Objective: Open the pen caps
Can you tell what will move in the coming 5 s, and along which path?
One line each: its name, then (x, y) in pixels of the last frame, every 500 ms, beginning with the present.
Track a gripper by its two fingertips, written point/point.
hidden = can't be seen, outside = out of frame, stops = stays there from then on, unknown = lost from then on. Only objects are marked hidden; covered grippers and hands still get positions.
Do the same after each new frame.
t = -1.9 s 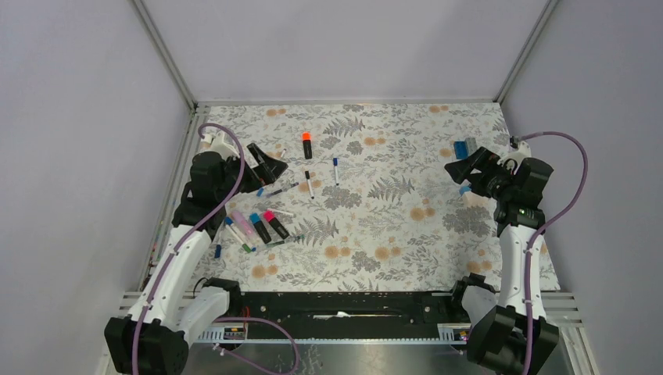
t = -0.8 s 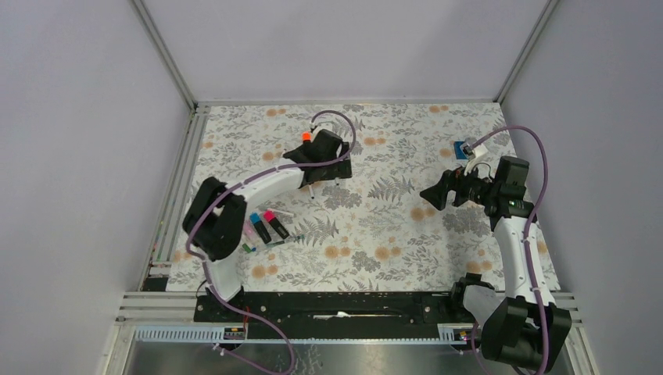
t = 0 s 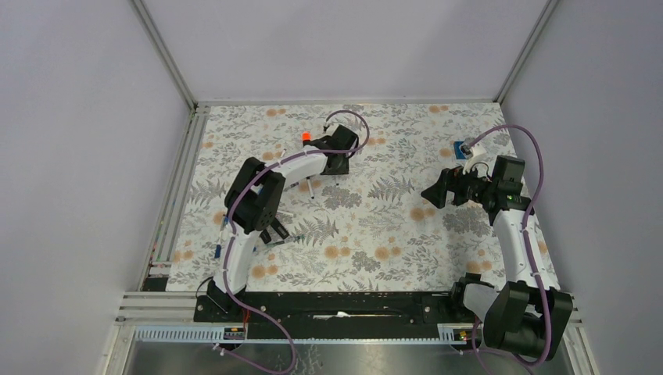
white pen with blue tip: (336, 172) (335, 173) (337, 174) (366, 180) (393, 186) (401, 186) (401, 187) (400, 193) (399, 198) (397, 192) (406, 190)
small blue pen cap: hidden hidden hidden (377, 167) (395, 170) (403, 171) (403, 172) (401, 178) (400, 184) hidden hidden
robot's left gripper: (330, 171)/(341, 171) (334, 170)/(338, 170) (340, 170)/(340, 170) (368, 173)/(369, 173) (395, 181)/(395, 181) (402, 183)/(403, 183) (401, 183)/(406, 183) (383, 166)/(394, 168) (401, 174)/(407, 176) (405, 168)/(406, 168) (375, 89)/(376, 89)
robot's right gripper: (422, 193)/(442, 185) (422, 193)/(442, 186) (419, 196)/(436, 187) (411, 199)/(418, 190) (400, 200)/(403, 192) (394, 198)/(396, 195) (395, 195)/(395, 195) (395, 202)/(395, 202) (395, 203)/(395, 203) (392, 197)/(392, 197) (390, 203)/(390, 203)

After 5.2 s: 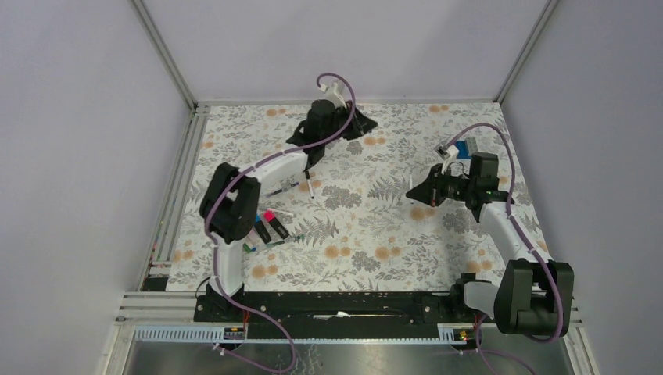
white pen with blue tip: (410, 189) (419, 194) (423, 197) (431, 172) (421, 163) stops
robot's left gripper: (374, 124)/(376, 123) (368, 156)/(370, 155) (362, 154)/(370, 152) (330, 129)/(356, 131) (293, 153)/(319, 153) (293, 179)/(318, 176) (290, 185)/(316, 181) (284, 172)/(309, 166) (281, 175)/(305, 166) (284, 173)/(309, 168) (280, 187)/(306, 179)
robot's right gripper: (407, 193)/(407, 193) (416, 197)/(416, 197) (420, 199)/(420, 199) (428, 176)/(428, 176) (418, 168)/(418, 168) (421, 169)/(424, 169) (423, 174)/(432, 173) (426, 178)/(438, 175) (417, 187)/(432, 176) stops

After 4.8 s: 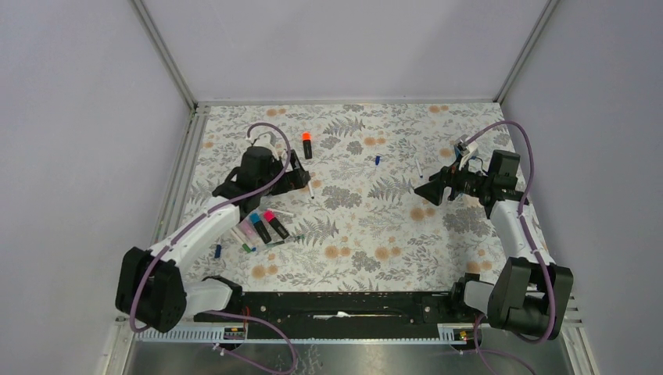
black highlighter with orange tip: (307, 146) (307, 146) (307, 146) (307, 146) (307, 146) (307, 145) (331, 136) (366, 149) (383, 157) (385, 161) (387, 167)
orange highlighter cap: (306, 136) (306, 136) hidden hidden hidden hidden (335, 121) (365, 136) (382, 144) (382, 149) (381, 155)
robot's left gripper: (282, 183)/(308, 177) (279, 180)/(305, 169) (295, 155)/(315, 152) (302, 151)/(317, 150) (301, 152)/(313, 151) (305, 148)/(310, 148) (328, 141)/(333, 139) (377, 161)/(380, 159) (386, 165)/(389, 162) (386, 165)/(389, 162) (372, 161)/(390, 154)
robot's right gripper: (415, 189)/(429, 178) (415, 191)/(428, 180) (415, 191)/(428, 180) (415, 193)/(428, 182) (414, 194)/(427, 183) (414, 194)/(427, 184) (412, 190)/(423, 181) (388, 177)/(397, 168) (380, 176)/(390, 171) (385, 172)/(385, 172) (391, 178)/(391, 177)

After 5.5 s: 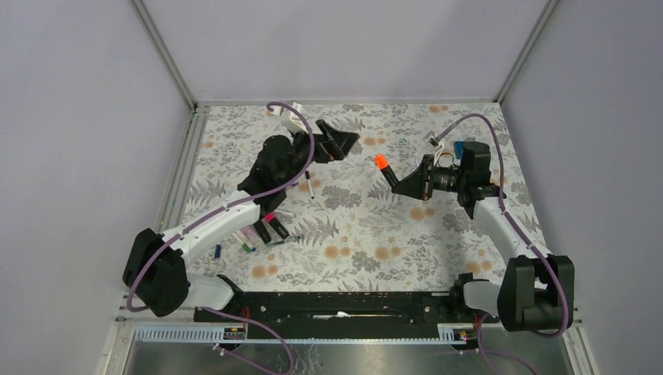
black highlighter with orange tip: (388, 173) (388, 181) (395, 186) (395, 190) (395, 192) (396, 194) (397, 192) (397, 197) (403, 194) stops
orange highlighter cap: (380, 162) (381, 170) (387, 174) (387, 178) (388, 181) (388, 181) (389, 179) (391, 183) (398, 181) stops
robot's left gripper: (336, 136)/(358, 134) (331, 144)/(344, 141) (343, 148)/(354, 153) (357, 161)/(365, 168) (379, 174)/(387, 181) (391, 176)/(394, 180) (395, 179)/(396, 180) (395, 183)/(396, 184) (402, 182)/(403, 183) stops
robot's right gripper: (392, 188)/(393, 187) (394, 195)/(394, 195) (398, 200)/(398, 199) (399, 204)/(399, 203) (399, 206)/(398, 205) (398, 206)/(398, 205) (399, 209)/(398, 203) (399, 212)/(398, 197) (398, 212)/(397, 197) (398, 212)/(397, 197) (397, 203)/(397, 198)

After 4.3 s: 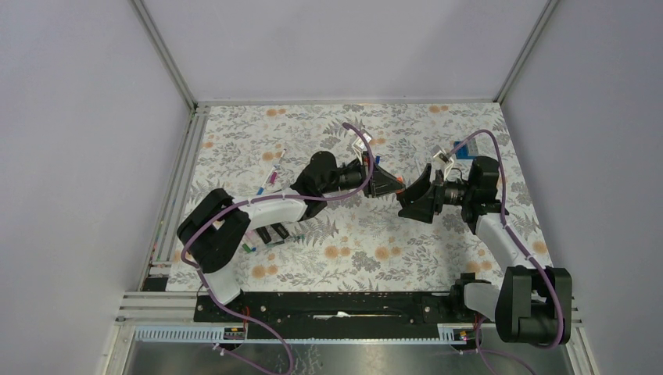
white pen with blue tip: hidden hidden hidden hidden hidden hidden (418, 168) (411, 167) (400, 167) (389, 166) (386, 166)
black highlighter with orange tip: (404, 195) (404, 193) (403, 192) (403, 194) (409, 189) (417, 183) (425, 176) stops
orange highlighter cap: (400, 183) (398, 181) (396, 179) (352, 109) (345, 109) (352, 135) (360, 160) (363, 166) stops
robot's left gripper: (404, 184)/(405, 185) (405, 182)/(406, 183) (402, 178)/(403, 180) (369, 111)/(370, 112) (344, 110)/(345, 110) (355, 156)/(357, 155) (364, 170)/(366, 169) (361, 166)/(371, 164) (346, 159)/(364, 158) (318, 148)/(343, 151) (284, 155)/(310, 153)
robot's right gripper: (398, 212)/(396, 197) (398, 209)/(397, 197) (397, 200)/(397, 199) (396, 197)/(396, 195) (417, 179)/(418, 179) (430, 172)/(432, 172) (426, 174)/(431, 175) (423, 173)/(435, 174) (418, 174)/(435, 171) (417, 189)/(433, 179) (418, 189)/(433, 178)

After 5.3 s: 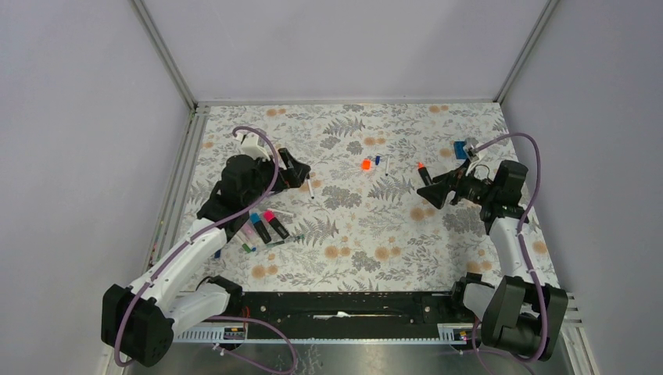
white pen with black cap: (310, 184) (310, 184) (310, 184) (310, 184) (310, 184) (310, 185) (311, 185) (323, 182) (343, 174) (366, 166) (374, 164)
robot's left gripper: (284, 169)/(309, 166) (282, 180)/(307, 175) (280, 190)/(306, 184) (282, 192)/(309, 186) (302, 177)/(317, 174) (304, 182)/(314, 181) (308, 185)/(312, 185) (318, 184)/(319, 184) (345, 178)/(346, 178) (368, 164)/(369, 164) (378, 164)/(378, 164)
robot's right gripper: (418, 189)/(433, 179) (422, 187)/(436, 177) (423, 187)/(437, 178) (423, 187)/(437, 178) (422, 188)/(437, 180) (422, 190)/(436, 182) (422, 191)/(436, 183) (421, 192)/(435, 184) (417, 191)/(425, 183) (408, 195)/(415, 186) (407, 194)/(413, 185)

